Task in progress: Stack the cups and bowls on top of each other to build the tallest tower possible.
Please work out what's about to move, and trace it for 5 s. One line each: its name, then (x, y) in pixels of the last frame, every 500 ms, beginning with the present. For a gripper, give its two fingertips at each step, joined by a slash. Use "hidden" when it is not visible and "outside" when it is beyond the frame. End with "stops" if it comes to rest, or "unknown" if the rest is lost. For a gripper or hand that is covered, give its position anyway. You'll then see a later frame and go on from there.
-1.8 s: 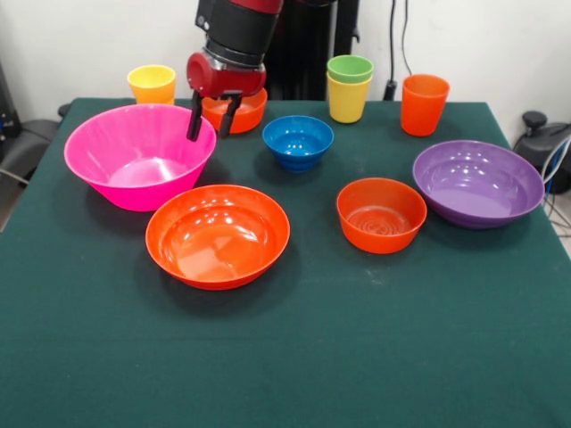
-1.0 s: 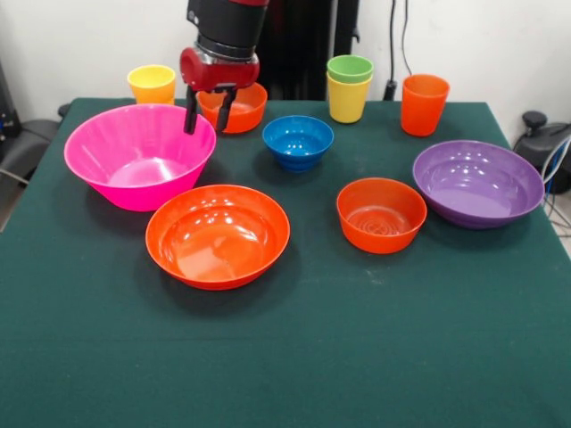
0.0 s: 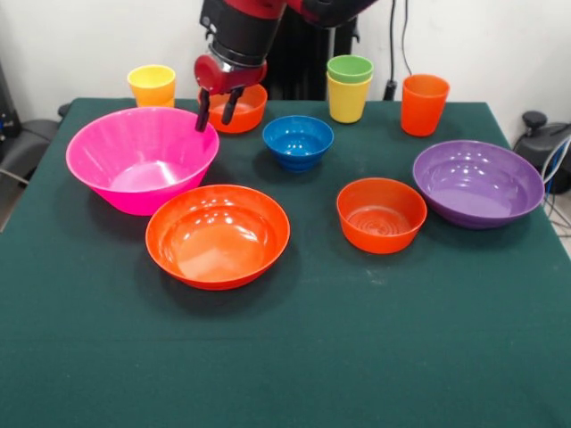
large pink bowl: (143, 159) (143, 159) (143, 159) (143, 159) (146, 157) (149, 156) (148, 158) (145, 159) (140, 159) (143, 159) (156, 148)
gripper: (222, 124)/(203, 129) (216, 122)/(196, 126) (220, 123)/(199, 126) (227, 127)/(207, 131) (235, 129)/(216, 134) (242, 132)/(224, 137) (225, 135)/(206, 137) (214, 135)/(201, 135) (207, 132)/(207, 132) (208, 131)/(208, 131) (211, 111)/(211, 111)

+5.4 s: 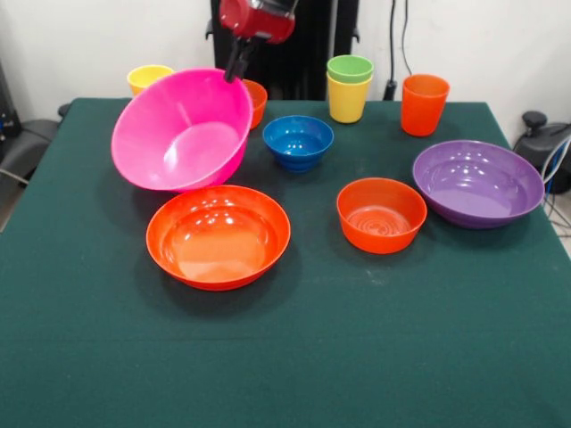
large pink bowl: (183, 131) (206, 115) (211, 101) (226, 92) (234, 83) (242, 79) (252, 82) (271, 93) (272, 96) (269, 97) (273, 96)
gripper: (230, 84)/(230, 84) (247, 59)/(247, 59) (251, 44)/(251, 44) (266, 34)/(266, 34) (273, 25)/(273, 25) (280, 21)/(280, 21) (289, 24)/(289, 24) (309, 38)/(309, 38) (313, 45)/(313, 45) stops

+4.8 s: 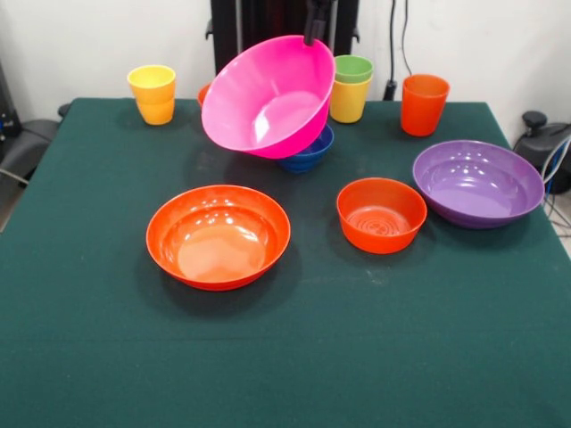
large pink bowl: (269, 97) (279, 95) (299, 95) (285, 97) (271, 96) (273, 96) (279, 97) (282, 95) (290, 97) stops
small blue bowl: (298, 143) (299, 144) (300, 144) (292, 143) (286, 142) (286, 142) (288, 142) (290, 141) (296, 139) stops
gripper: (312, 45)/(312, 45) (324, 46)/(324, 46) (334, 41)/(334, 41) (320, 42)/(320, 42) (311, 43)/(311, 43) (312, 43)/(312, 43) (316, 46)/(316, 46) (308, 43)/(308, 43) (298, 34)/(288, 31) (294, 32)/(284, 29) (294, 30)/(282, 26)

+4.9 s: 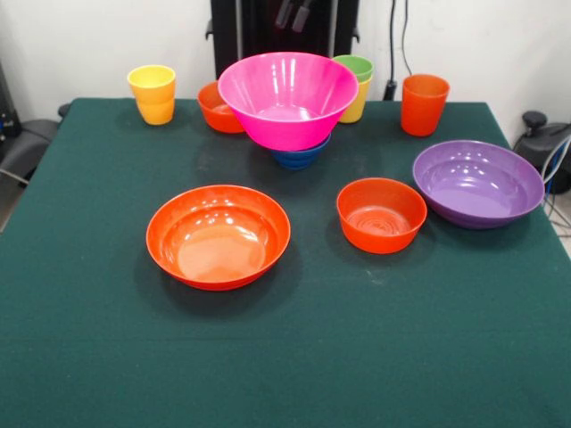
gripper: (294, 30)/(282, 26) (298, 27)/(285, 24) (296, 26)/(281, 24) (272, 24)/(254, 23) (272, 41)/(253, 42) (250, 62)/(228, 63) (236, 71)/(212, 71) (225, 77)/(199, 77) (224, 83)/(197, 83) (228, 89)/(201, 89) (232, 93)/(205, 93)

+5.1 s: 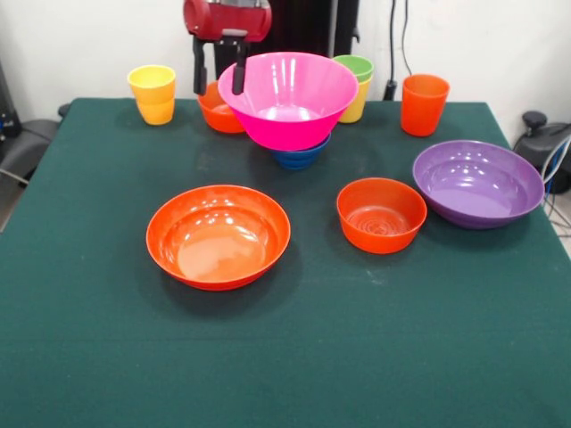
large pink bowl: (288, 99) (288, 99) (286, 99) (274, 97) (263, 97) stops
gripper: (234, 94)/(207, 94) (248, 104)/(221, 104) (289, 132)/(268, 136) (299, 154)/(277, 159) (293, 159)/(271, 164) (293, 159)/(271, 164) (294, 161)/(272, 166) (297, 165)/(274, 170) (300, 153)/(278, 158) (344, 83)/(324, 91) (343, 30)/(322, 35)

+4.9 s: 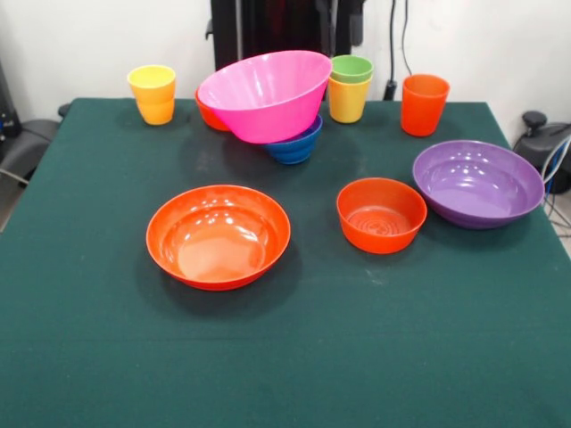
gripper: (353, 42)/(332, 48) (326, 22)/(304, 27) (306, 12)/(284, 17) (286, 12)/(265, 17) (285, 22)/(265, 29) (280, 31)/(260, 38) (269, 41)/(248, 46) (264, 56)/(243, 62) (273, 72)/(253, 78) (286, 80)/(266, 85) (291, 80)/(272, 86)

